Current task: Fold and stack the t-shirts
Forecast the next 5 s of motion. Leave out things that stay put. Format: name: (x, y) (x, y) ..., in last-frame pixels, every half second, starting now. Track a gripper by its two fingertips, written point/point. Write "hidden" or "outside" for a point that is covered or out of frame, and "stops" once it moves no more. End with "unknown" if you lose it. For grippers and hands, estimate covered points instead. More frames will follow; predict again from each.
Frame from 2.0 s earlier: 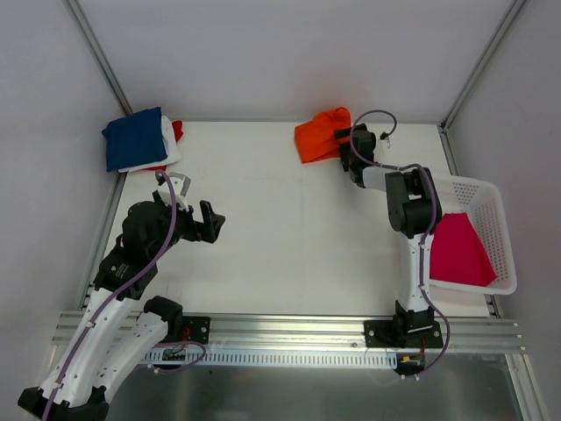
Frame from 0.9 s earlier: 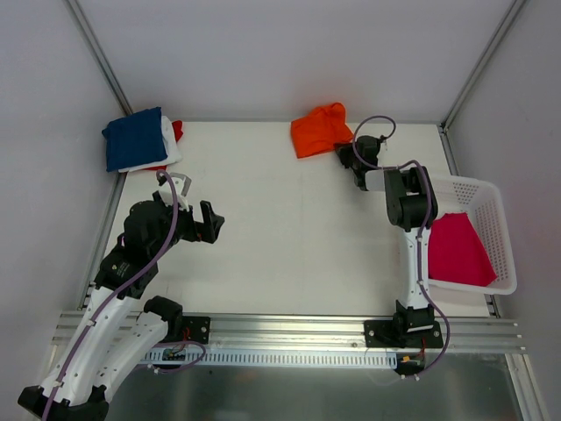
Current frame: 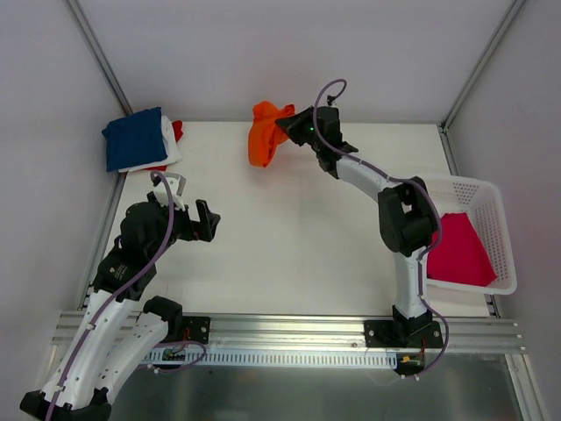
orange t-shirt: (266, 133) (228, 147) (257, 183) (281, 200) (273, 205) stops
robot's left gripper: (187, 209)/(219, 215) (184, 210)/(216, 215) (181, 210)/(214, 214) (182, 210)/(215, 214) (183, 211)/(215, 214) (211, 163)/(241, 170) (237, 171)/(250, 167) (243, 165)/(245, 159) (251, 172)/(257, 168) (250, 180)/(263, 176) (243, 171)/(254, 167)
robot's right gripper: (279, 122)/(279, 122) (238, 133)/(238, 133) (257, 167)/(257, 167) (305, 209)/(305, 209) (292, 214)/(292, 214) (294, 203)/(317, 217) (341, 214)/(363, 229) (358, 227)/(382, 243) (361, 232)/(384, 248) (373, 238)/(393, 254) (380, 246)/(401, 263)

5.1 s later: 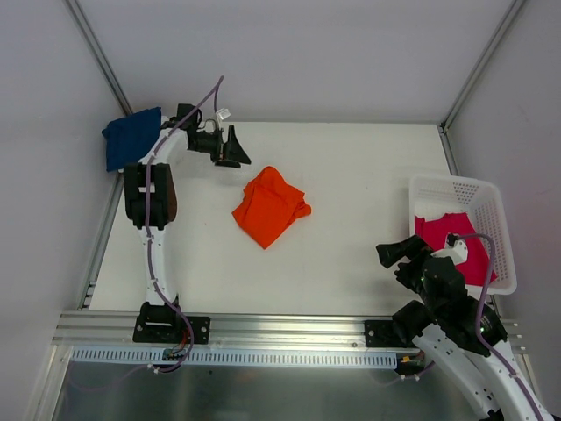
orange t-shirt: (269, 207) (269, 208) (269, 208) (270, 211) (271, 205) (271, 201) (271, 201) (271, 201) (282, 212) (284, 215) (265, 180)
robot's left gripper: (242, 165)/(252, 161) (264, 172)/(267, 169) (280, 185)/(284, 183) (277, 188)/(287, 190) (276, 186)/(293, 190) (269, 148)/(284, 153) (243, 183)/(262, 186) (250, 184)/(267, 185) (269, 194)/(281, 191) (274, 199)/(275, 198) (269, 174)/(270, 174)
robot's right gripper: (380, 246)/(401, 263) (380, 247)/(400, 264) (378, 252)/(398, 269) (379, 252)/(399, 269) (380, 252)/(400, 270) (379, 253)/(399, 271) (382, 252)/(402, 270) (385, 253)/(405, 271) stops

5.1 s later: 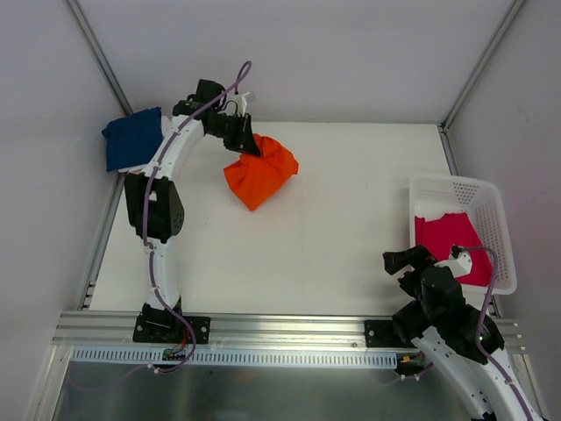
orange t-shirt: (260, 170) (230, 164) (187, 150) (174, 134) (154, 127) (148, 123) (139, 120) (137, 135) (128, 137) stops
robot's left gripper: (259, 154)/(260, 155) (231, 146)/(232, 146) (184, 132)/(185, 132) (173, 116)/(174, 115) (143, 109)/(144, 109) (138, 104)/(139, 104) (125, 104)/(127, 104) (114, 131)/(116, 130) (101, 136)/(107, 134) (98, 137)/(123, 123) (111, 128)/(132, 111)
robot's right gripper: (387, 254)/(407, 272) (380, 252)/(400, 269) (365, 254)/(386, 269) (349, 262)/(371, 276) (344, 264)/(367, 278) (341, 260)/(362, 273) (337, 256)/(357, 269) (336, 256)/(356, 269) (331, 252)/(350, 265) stops

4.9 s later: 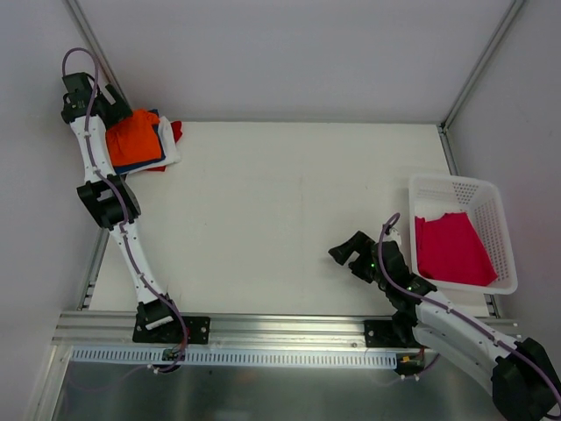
robot's left gripper: (106, 131)/(129, 115) (126, 115)/(142, 98) (110, 97)/(120, 78) (107, 64)/(109, 56) (132, 116)/(144, 101) (136, 121)/(160, 109) (166, 92)/(195, 92) (148, 111)/(187, 108) (142, 195)/(179, 189) (146, 226)/(181, 218) (137, 229)/(173, 218)
robot's right gripper: (330, 252)/(350, 264) (334, 255)/(352, 268) (334, 255)/(352, 268) (331, 252)/(349, 265) (331, 253)/(349, 265) (334, 257)/(352, 269) (334, 259)/(353, 269) (336, 263)/(360, 271) (336, 267)/(363, 271) (293, 187)/(326, 172) (320, 228)/(353, 212)

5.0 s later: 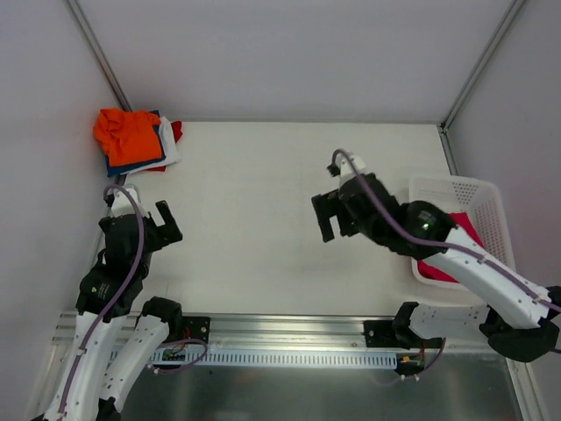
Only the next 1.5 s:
robot's left gripper: (137, 229)/(173, 219) (125, 233)/(162, 220) (123, 234)/(160, 220) (132, 231)/(169, 220)
robot's right gripper: (321, 221)/(354, 206) (333, 272)/(364, 263) (323, 274)/(354, 264) (317, 274)/(347, 263)

